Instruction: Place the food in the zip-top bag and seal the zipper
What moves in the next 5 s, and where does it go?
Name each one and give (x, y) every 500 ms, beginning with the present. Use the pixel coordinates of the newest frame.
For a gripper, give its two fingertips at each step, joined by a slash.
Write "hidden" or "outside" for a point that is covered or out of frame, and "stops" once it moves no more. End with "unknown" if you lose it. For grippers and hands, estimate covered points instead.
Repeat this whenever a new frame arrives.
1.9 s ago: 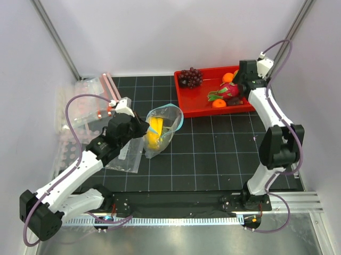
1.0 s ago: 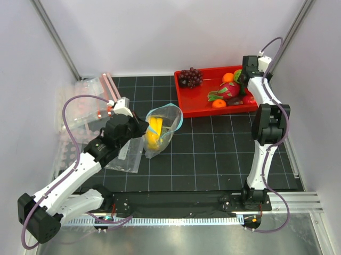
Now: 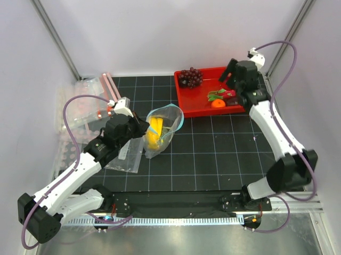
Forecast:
clear zip-top bag with blue zipper: (162, 129) (162, 130) (161, 130) (160, 131) (159, 130) (156, 130) (156, 130) (158, 134) stops
red apple: hidden (186, 110) (170, 120) (167, 124) (164, 124) (162, 123) (161, 123) (163, 135) (161, 142) (159, 143) (156, 146)
robot's left gripper: (148, 123)/(148, 123) (149, 124)/(149, 124) (148, 123)/(148, 123) (147, 123)/(147, 123) (144, 123)/(144, 123) (141, 123)/(141, 123) stops
robot's right gripper: (224, 75)/(239, 82) (179, 109)/(195, 107) (161, 121)/(176, 115) (157, 120)/(173, 113) (166, 117)/(183, 112) (174, 117)/(187, 115) (168, 115)/(175, 112) (154, 124)/(160, 121) (153, 136)/(158, 133) (159, 129)/(163, 127) (160, 138)/(165, 136)

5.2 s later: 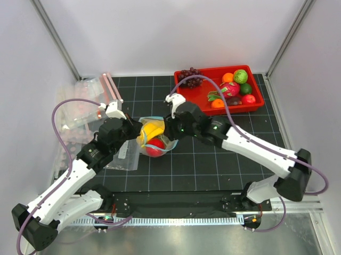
clear zip-top bag with blue zipper: (157, 137) (156, 137) (163, 135) (188, 138) (192, 135) (196, 133) (196, 132) (195, 132) (190, 129) (175, 131) (175, 133)
red apple: (155, 148) (155, 147) (163, 148) (190, 150) (197, 144) (203, 142) (203, 142) (202, 141) (195, 141) (181, 140) (178, 143)
yellow banana bunch: (151, 132) (153, 131) (159, 132) (182, 137) (185, 137) (188, 137) (187, 138) (187, 138) (183, 135) (170, 134) (170, 134)
green netted melon: (160, 138) (161, 138) (166, 137) (190, 142) (193, 140) (197, 139) (197, 139) (196, 138) (191, 136) (177, 137) (177, 137)
robot's left gripper: (141, 123)/(141, 123) (140, 123)/(141, 123) (153, 126)/(153, 126) (175, 138)/(175, 138) (173, 136)/(183, 142) (182, 142)/(193, 155) (194, 152)/(204, 166) (203, 145)/(211, 152) (185, 137)/(185, 138) (173, 142)/(173, 143) (170, 148)/(170, 149)
robot's right gripper: (165, 133)/(171, 129) (174, 134)/(182, 130) (180, 133)/(180, 133) (189, 125)/(189, 125) (203, 117)/(203, 117) (202, 118)/(202, 118) (201, 118)/(201, 118) (201, 118)/(201, 118) (199, 116)/(207, 118) (191, 118)/(205, 116) (181, 107)/(194, 105)

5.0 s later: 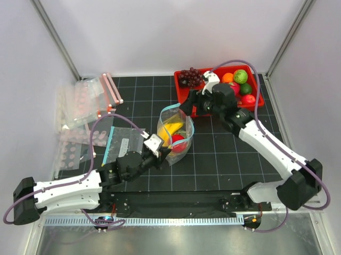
clear zip-top bag with blue zipper: (175, 133) (176, 133) (186, 137) (186, 139) (185, 139) (184, 138) (181, 133) (178, 130) (179, 131) stops
red apple: (178, 143) (178, 143) (180, 146) (179, 145) (177, 146) (175, 142) (174, 138) (175, 136) (176, 138) (177, 139) (178, 141)
yellow banana bunch: (170, 134) (170, 134) (182, 134) (183, 135) (182, 135) (183, 133) (180, 131) (173, 131) (173, 133) (172, 134) (172, 136)
green netted melon: (177, 137) (178, 137) (186, 145) (184, 148) (184, 149) (184, 145) (183, 142) (179, 142) stops
robot's left gripper: (170, 148)/(171, 149) (170, 148)/(170, 148) (167, 141)/(167, 141) (168, 139)/(169, 139) (166, 139)/(166, 139) (162, 132)/(162, 133) (159, 129)/(160, 129) (163, 134)/(163, 134) (165, 137)/(166, 137) (167, 140)/(168, 141) (168, 142)/(169, 143)
robot's right gripper: (181, 107)/(194, 104) (185, 113)/(189, 112) (222, 102)/(222, 102) (197, 112)/(212, 109) (192, 117)/(201, 114) (206, 114)/(206, 114) (201, 117)/(210, 115) (178, 124)/(186, 113) (169, 132)/(169, 122) (167, 145)/(165, 136) (167, 142)/(165, 134)

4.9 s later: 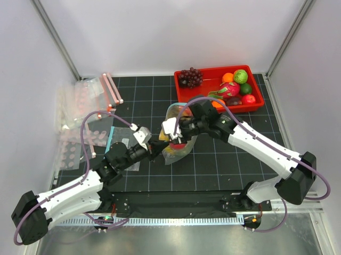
clear zip-top bag with blue zipper: (179, 133) (179, 136) (177, 145) (175, 150) (182, 152) (183, 154) (180, 156) (170, 154) (159, 153) (155, 150) (158, 146)
red apple: (178, 141) (177, 143) (170, 147) (166, 147) (172, 149) (174, 153) (170, 155) (159, 151) (148, 146) (144, 144) (147, 140)
yellow banana bunch: (172, 136) (172, 137) (174, 142) (175, 145) (181, 147) (184, 150) (181, 151) (170, 149) (162, 148) (160, 145) (163, 141)
green netted melon: (180, 145) (179, 146) (177, 151) (174, 158) (179, 159) (180, 162) (177, 163) (165, 162) (155, 162) (153, 160) (157, 156)
robot's left gripper: (168, 142)/(168, 143) (167, 142)/(167, 143) (157, 139)/(157, 140) (136, 131)/(136, 131) (140, 131)/(152, 137) (155, 136)/(166, 149) (166, 145)/(166, 145) (152, 138)/(152, 139) (130, 133)/(130, 134) (123, 133)/(123, 133) (131, 132)/(131, 132)
robot's right gripper: (167, 142)/(164, 134) (167, 140)/(166, 140) (162, 138)/(162, 137) (168, 133)/(168, 133) (174, 134)/(174, 133) (173, 141)/(173, 141) (173, 145)/(172, 144) (167, 140)/(167, 140) (168, 135)/(168, 135) (174, 132)/(174, 132) (183, 128)/(183, 127)

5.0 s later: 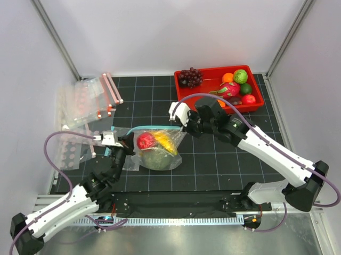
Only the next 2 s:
clear zip-top bag with blue zipper: (157, 147) (176, 126) (176, 120) (172, 117) (170, 116)
red apple: (146, 141) (167, 121) (169, 112) (163, 111) (161, 110)
yellow banana bunch: (162, 142) (181, 121) (183, 116) (178, 116) (176, 116)
green netted melon: (156, 157) (175, 136) (177, 130) (172, 129) (171, 129)
robot's left gripper: (132, 132)/(132, 132) (155, 112)/(155, 112) (155, 107)/(170, 105) (131, 108)/(149, 104) (129, 130)/(146, 130)
robot's right gripper: (184, 127)/(184, 127) (203, 108)/(203, 108) (203, 102)/(221, 96) (224, 89)/(244, 99) (217, 114)/(234, 122)

